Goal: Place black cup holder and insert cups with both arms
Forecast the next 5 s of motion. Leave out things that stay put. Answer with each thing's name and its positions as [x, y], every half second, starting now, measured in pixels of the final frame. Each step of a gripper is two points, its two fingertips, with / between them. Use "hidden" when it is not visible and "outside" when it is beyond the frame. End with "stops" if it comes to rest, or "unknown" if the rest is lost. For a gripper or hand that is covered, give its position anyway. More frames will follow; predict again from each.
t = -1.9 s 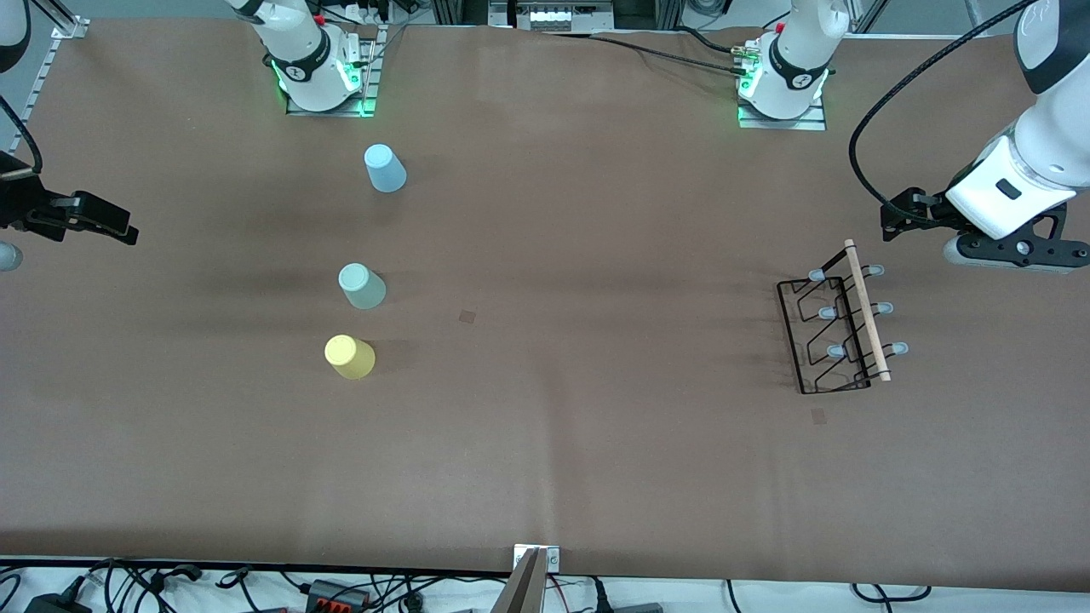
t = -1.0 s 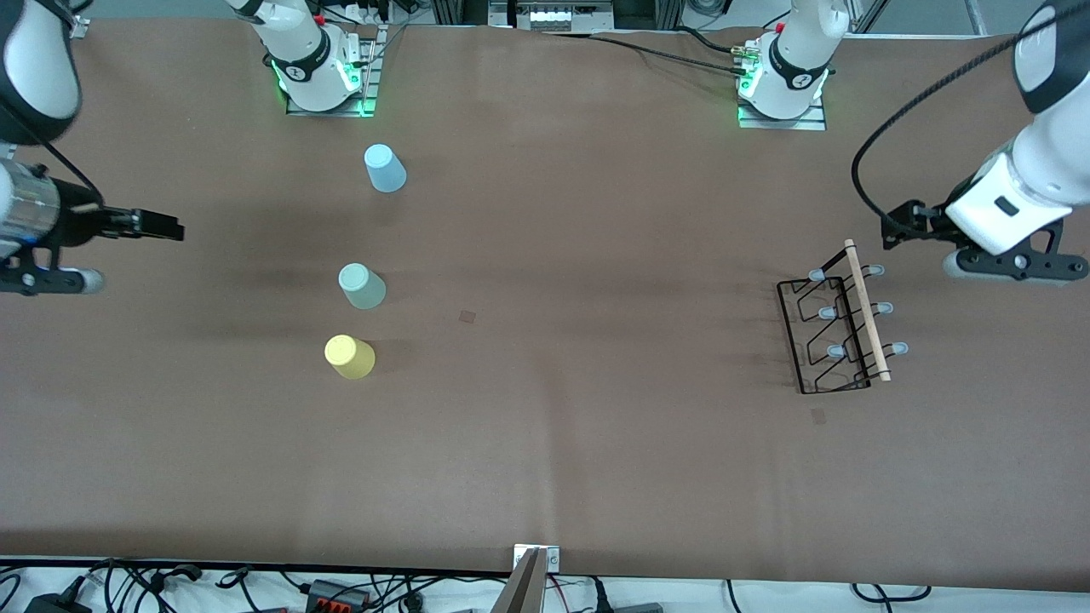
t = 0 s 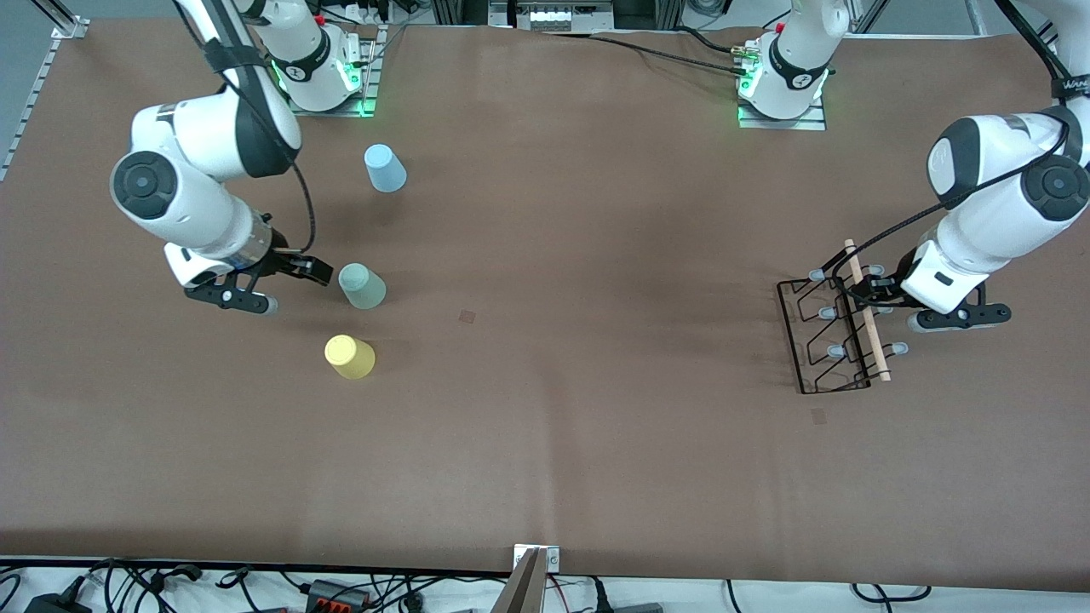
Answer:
black wire cup holder with wooden handle: [836, 325] [836, 325] [834, 325] [820, 325] [805, 325] [699, 297] [610, 279] [579, 279] [567, 283] stops
pale green cup: [361, 286] [361, 286] [361, 286] [361, 286] [361, 286] [361, 286] [361, 286] [358, 289] [313, 248] [309, 232] [377, 214]
robot's left gripper: [859, 306]/[904, 302] [853, 313]/[884, 310] [851, 322]/[877, 320] [860, 323]/[869, 322] [827, 320]/[836, 321] [689, 285]/[698, 285] [608, 265]/[616, 265] [572, 267]/[581, 267] [559, 270]/[571, 270] [554, 270]/[602, 269] [666, 290]/[726, 296]
robot's right gripper: [275, 270]/[323, 281] [318, 267]/[361, 284] [338, 270]/[381, 281] [324, 277]/[369, 280] [331, 275]/[374, 276] [332, 280]/[376, 281] [333, 283]/[376, 283] [339, 286]/[370, 286] [282, 241]/[316, 240] [276, 225]/[311, 225] [339, 206]/[373, 214]

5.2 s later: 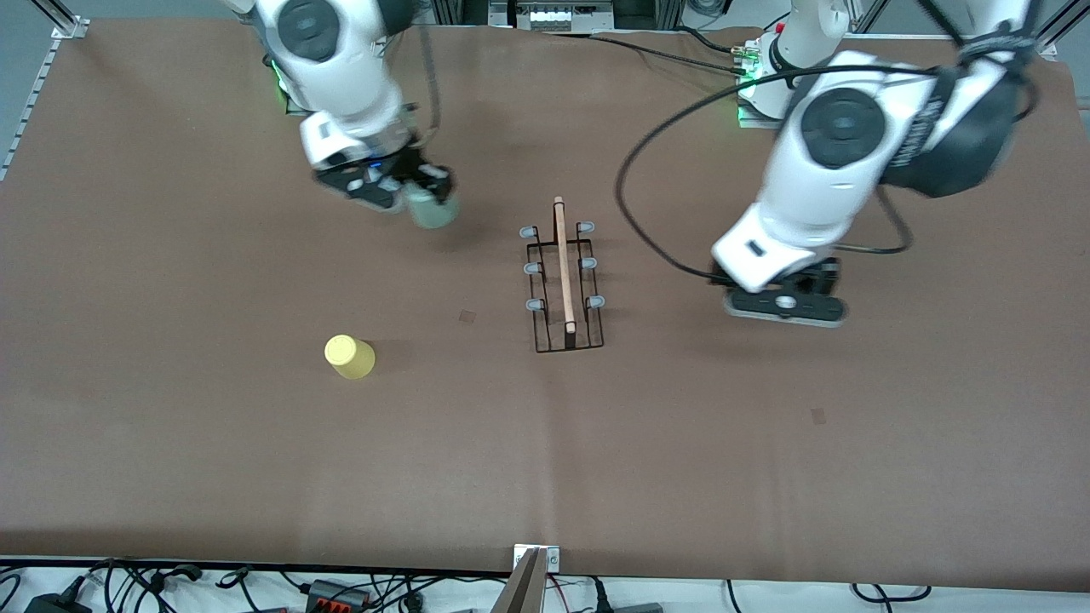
pale green cup: [429, 203] [513, 209] [521, 211] [524, 217] [526, 223] [529, 230] [532, 237] stops
robot's left gripper: [724, 292]/[787, 299] [823, 267]/[894, 278] [904, 236]/[973, 248] [878, 223]/[944, 228] [895, 218]/[962, 223] stops
robot's right gripper: [405, 189]/[437, 201] [495, 197]/[523, 212] [504, 198]/[532, 212] [509, 200]/[538, 214] [509, 209]/[537, 223] [507, 214]/[536, 229] [422, 250]/[468, 265] [290, 328]/[339, 328] [320, 352]/[366, 348] [317, 358]/[363, 354] [324, 362]/[356, 358]

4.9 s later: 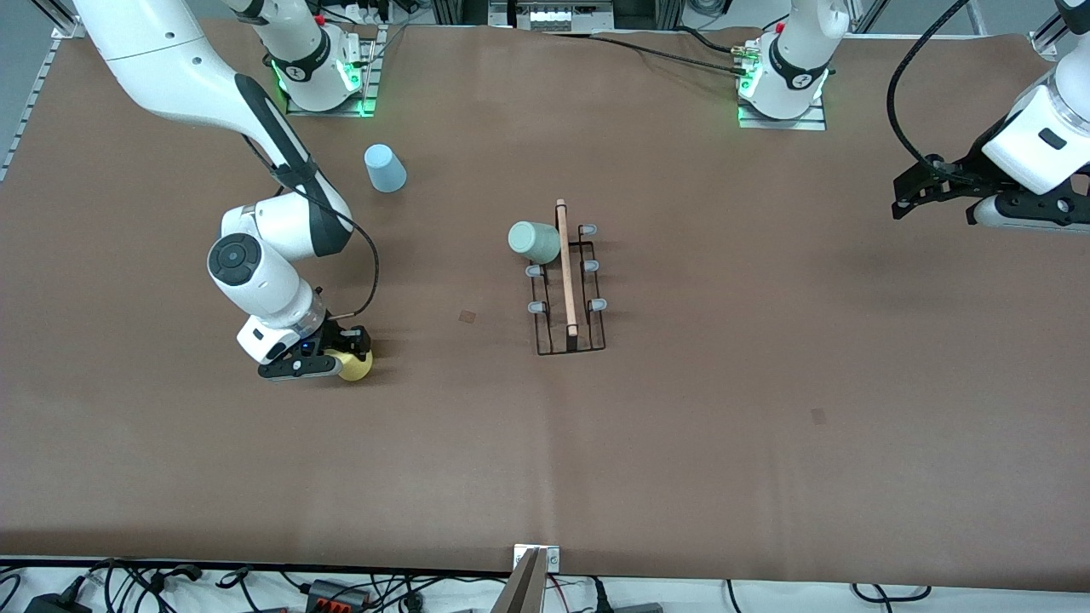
yellow cup: [347, 359] [350, 337] [464, 297] [534, 295] [537, 310] stops
robot's right gripper: [327, 362]/[361, 358] [315, 335]/[352, 333] [453, 286]/[488, 296] [514, 286]/[547, 299] [515, 294]/[547, 307] [424, 301]/[474, 321] [150, 250]/[212, 262] outside/[46, 216] [47, 221]/[112, 230] [55, 222]/[121, 229] [48, 214]/[116, 219]

